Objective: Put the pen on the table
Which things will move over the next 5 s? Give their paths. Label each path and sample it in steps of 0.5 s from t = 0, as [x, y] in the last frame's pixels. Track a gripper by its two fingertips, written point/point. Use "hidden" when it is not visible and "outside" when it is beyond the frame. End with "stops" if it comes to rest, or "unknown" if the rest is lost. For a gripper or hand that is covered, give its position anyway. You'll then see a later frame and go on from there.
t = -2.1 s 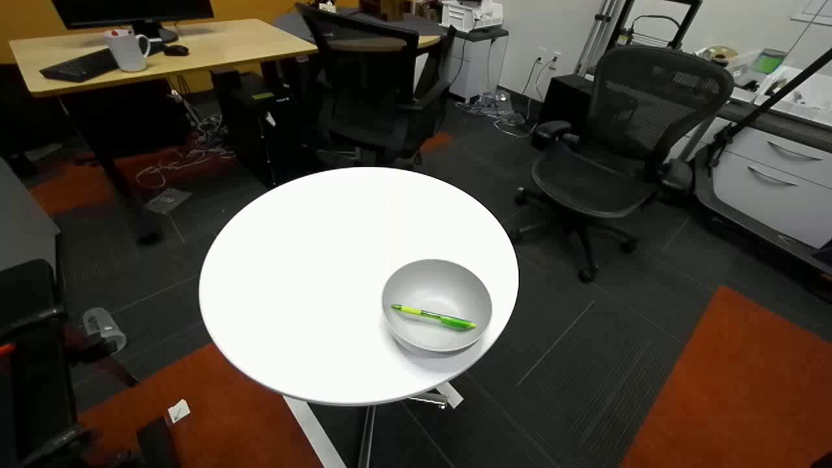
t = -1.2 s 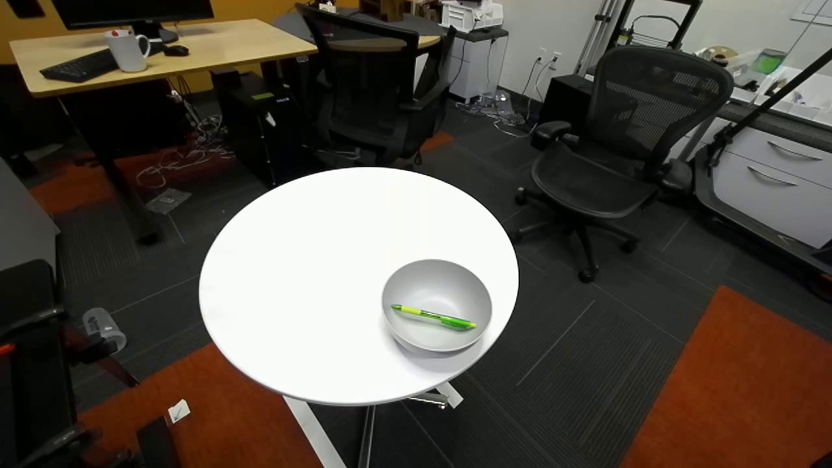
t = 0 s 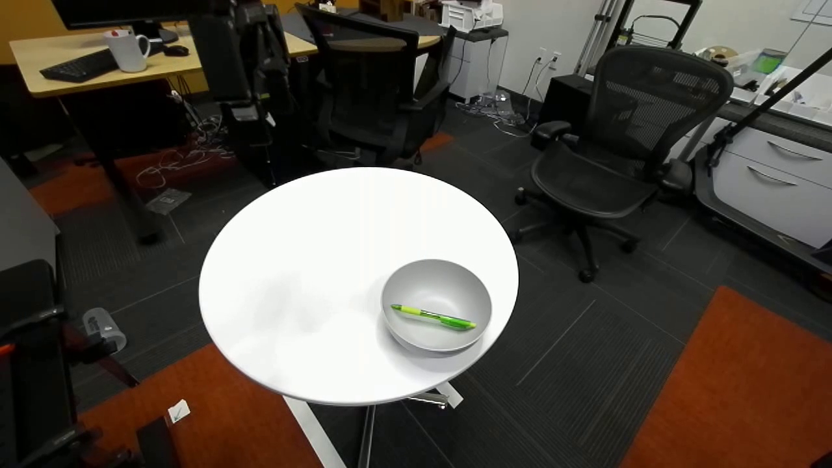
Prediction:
gripper: [267, 141]/[287, 112] [303, 168]/[332, 138] [305, 167]/[334, 136] [325, 210]/[351, 176] [374, 270]/[394, 233] [401, 296]/[419, 258] [415, 311]/[431, 274] [417, 329]/[435, 292] [420, 340]/[440, 303] [432, 332]/[442, 313] [440, 322]/[442, 318]

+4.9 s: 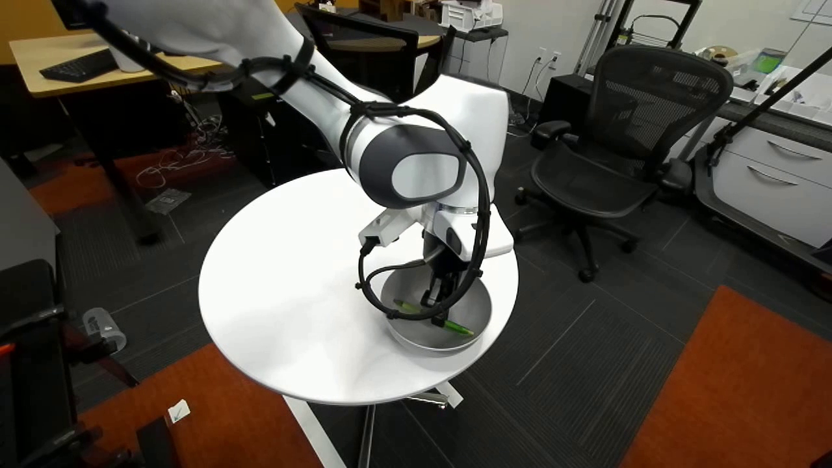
green pen: [435, 319] [452, 288] [445, 258] [403, 231] [362, 204] [342, 209] [324, 209] [299, 193] [303, 194] [309, 197] [312, 198]
gripper: [439, 323]/[441, 319] [453, 302]/[455, 298] [463, 254]/[465, 250] [400, 207]/[402, 203] [359, 197]/[363, 194] [349, 218]/[353, 215] [326, 214]/[329, 211] [304, 197]/[307, 194] [305, 192]/[307, 189] [308, 195]/[315, 186] [310, 191]/[326, 171]

